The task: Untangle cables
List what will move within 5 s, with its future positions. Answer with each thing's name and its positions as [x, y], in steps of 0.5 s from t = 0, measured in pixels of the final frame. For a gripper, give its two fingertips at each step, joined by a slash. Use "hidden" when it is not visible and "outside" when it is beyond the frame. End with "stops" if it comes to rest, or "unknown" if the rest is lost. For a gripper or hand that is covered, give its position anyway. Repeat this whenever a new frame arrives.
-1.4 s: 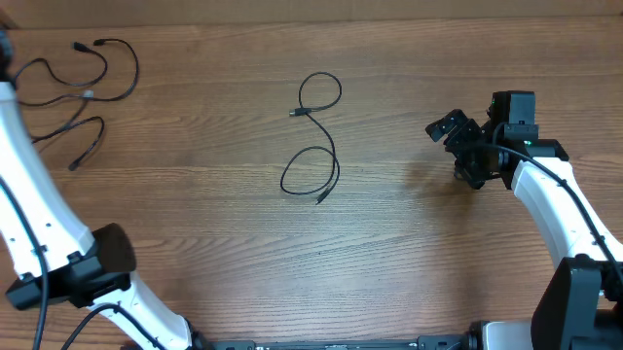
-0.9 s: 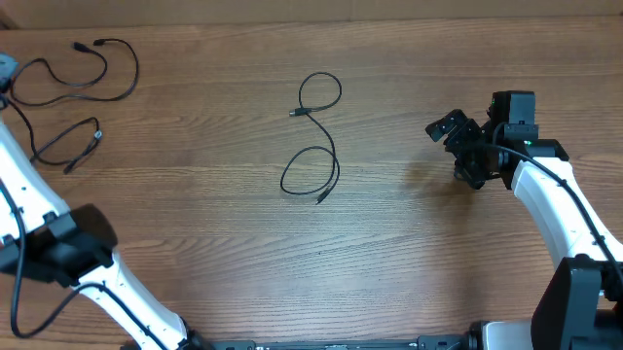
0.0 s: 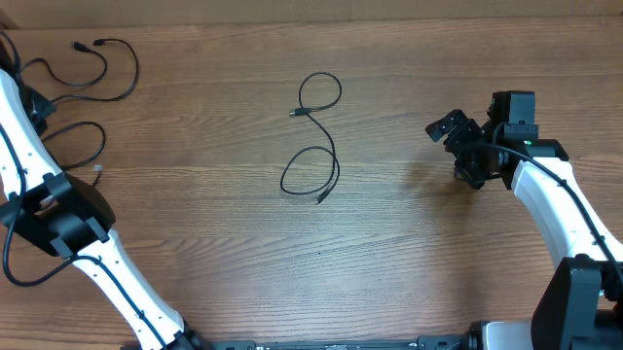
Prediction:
long black USB cable: [60, 157] [61, 161] [62, 164] [65, 167] [79, 172] [90, 176] [92, 176] [92, 176] [92, 176] [91, 176] [76, 179]
robot's left gripper: [31, 142]/[32, 142] [40, 168]/[47, 163] [58, 172]/[58, 172] [31, 185]/[71, 158] [5, 167]/[45, 133] [3, 151]/[41, 111] [101, 144]/[138, 114] [106, 164]/[142, 132] [122, 170]/[149, 143] [135, 153]/[135, 153] [105, 153]/[105, 153]

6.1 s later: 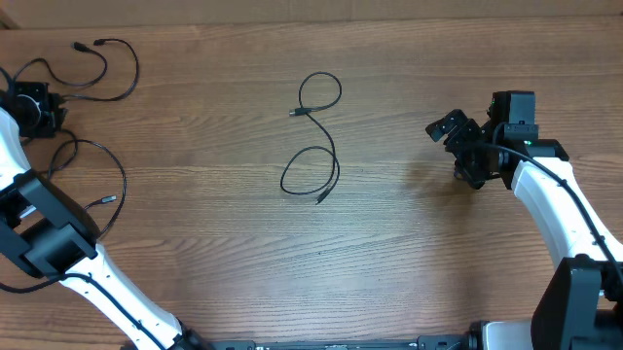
robot's left gripper: [65, 107]/[64, 101] [57, 157]/[61, 135] [54, 223]/[69, 191] [75, 222]/[87, 192] [78, 221]/[90, 194] [85, 217]/[95, 195] [86, 200]/[87, 200] [81, 194]/[81, 193] [57, 185]/[65, 170] [82, 155]/[96, 123] [160, 83]/[185, 63]

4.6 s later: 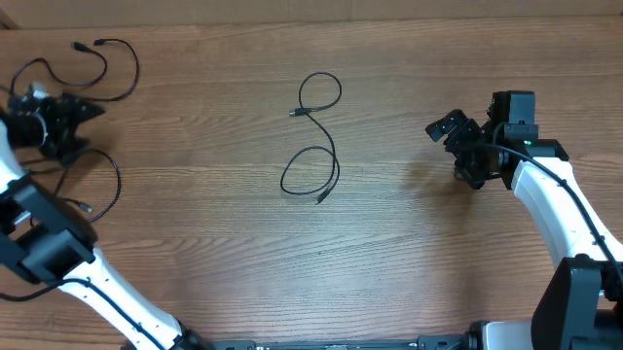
short thin black USB cable: [314, 140] [314, 140] [314, 140] [313, 141] [311, 142] [303, 134] [245, 131] [198, 128] [173, 124] [164, 121] [170, 122]
robot's left gripper: [94, 136]/[109, 107] [200, 81]/[230, 64] [293, 121]/[328, 117] [320, 143]/[346, 140] [329, 148]/[329, 148] [302, 115]/[302, 115] [217, 83]/[217, 83] [156, 64]/[157, 63] [116, 56]/[116, 56] [57, 102]/[57, 102] [143, 77]/[144, 77]

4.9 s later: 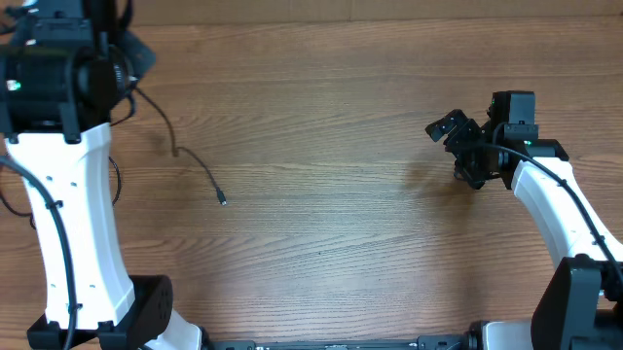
short thin black USB cable: [156, 119] [225, 136] [238, 165] [233, 167] [222, 167] [161, 157] [98, 153] [76, 190] [44, 233] [29, 264] [39, 291]
robot's left gripper: [119, 75]/[119, 75] [217, 98]/[217, 98] [255, 109]/[255, 109] [257, 137]/[258, 137] [224, 134]/[224, 134] [169, 91]/[170, 91] [14, 105]/[14, 105] outside outside outside outside

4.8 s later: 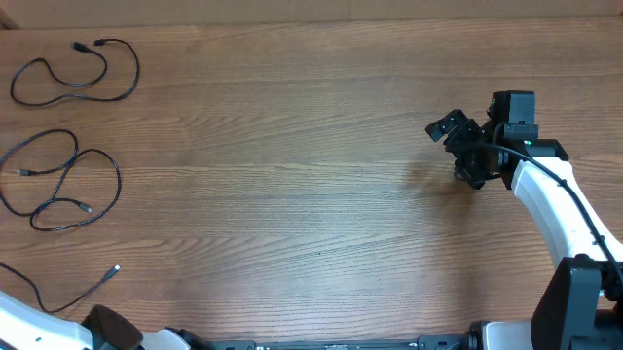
short thin black USB cable: [37, 289] [41, 294] [51, 285] [61, 276] [66, 268] [68, 259] [69, 248] [71, 250] [74, 251] [78, 245] [80, 244]
robot's left gripper: outside outside outside outside outside [9, 223]/[9, 222] [21, 187]/[22, 186] [23, 168]/[23, 168] outside outside [26, 214]/[31, 198]

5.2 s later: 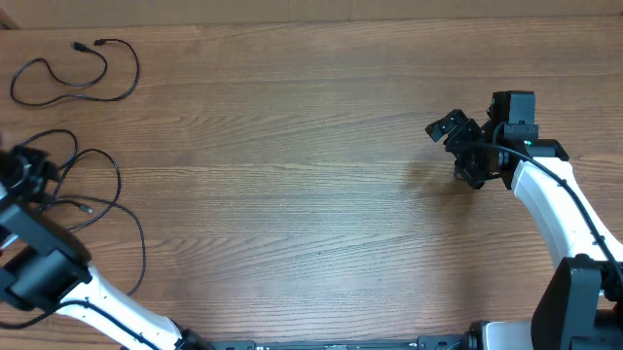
robot's left gripper: [57, 196]/[61, 183] [56, 207]/[66, 175] [56, 209]/[66, 175] [67, 211]/[74, 185] [67, 209]/[73, 185] [67, 204]/[71, 187] [66, 203]/[70, 187] [65, 201]/[69, 187] [65, 201]/[68, 186] [68, 201]/[71, 189] [68, 196]/[69, 194]

